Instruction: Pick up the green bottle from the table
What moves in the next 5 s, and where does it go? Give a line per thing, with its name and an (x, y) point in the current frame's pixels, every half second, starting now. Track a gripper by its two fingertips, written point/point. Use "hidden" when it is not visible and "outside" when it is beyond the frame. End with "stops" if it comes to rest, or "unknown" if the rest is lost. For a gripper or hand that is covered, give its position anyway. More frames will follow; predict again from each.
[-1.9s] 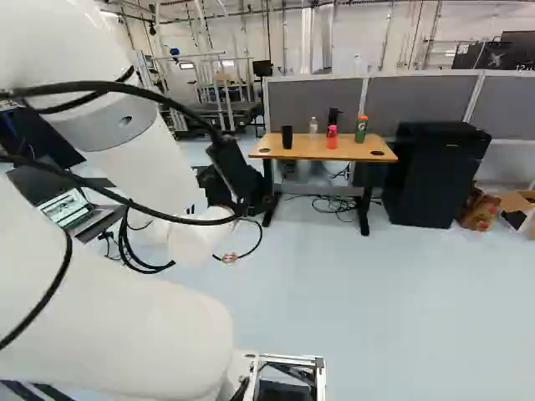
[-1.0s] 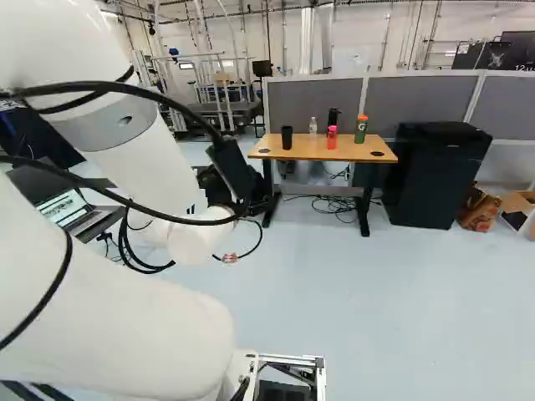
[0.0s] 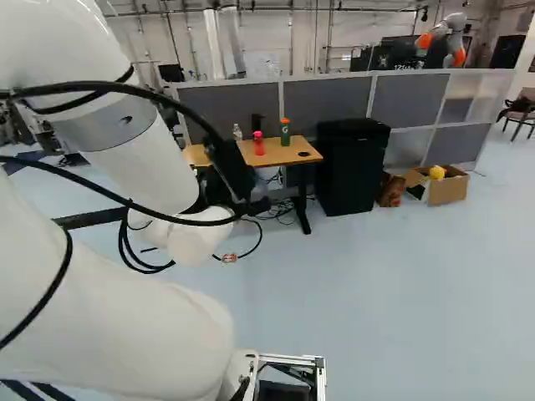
green bottle with orange cap: (285, 132) (247, 137) (231, 143) (232, 149) (244, 153) (252, 160) (245, 171) (243, 176) stops
black robot gripper: (221, 201)/(267, 199) (221, 201)/(267, 199) (221, 201)/(267, 199) (221, 201)/(267, 199) (221, 201)/(267, 199) (221, 201)/(267, 199) (221, 201)/(267, 199) (222, 199)/(268, 196) (225, 194)/(268, 191) (227, 186)/(267, 184) (229, 179)/(266, 177)

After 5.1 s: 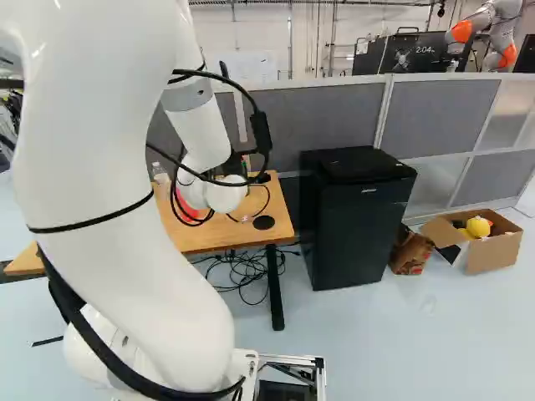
green bottle with orange cap: (242, 177) (242, 177) (242, 177) (242, 177) (243, 176) (244, 175) (243, 170) (243, 165) (242, 165) (239, 170) (238, 174)
black robot gripper: (230, 178)/(266, 175) (229, 173)/(262, 170) (228, 170)/(260, 167) (228, 167)/(257, 165) (232, 166)/(254, 165) (234, 165)/(252, 164) (233, 160)/(252, 159) (232, 154)/(253, 152) (230, 155)/(252, 153) (228, 159)/(250, 157) (225, 164)/(250, 163)

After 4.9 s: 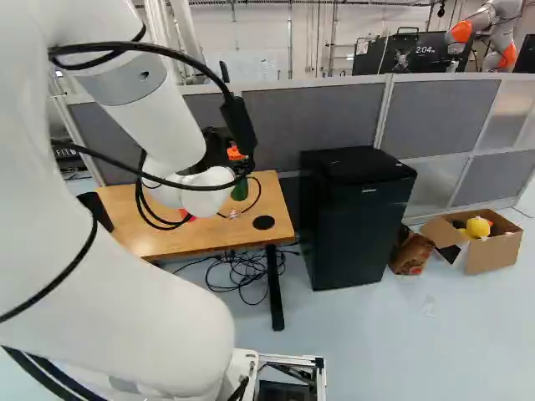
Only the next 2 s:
green bottle with orange cap: (237, 173) (239, 180) (241, 192) (242, 203) (243, 210)
black robot gripper: (225, 163)/(249, 161) (226, 170)/(252, 169) (227, 182)/(254, 180) (228, 193)/(255, 191) (229, 200)/(257, 197)

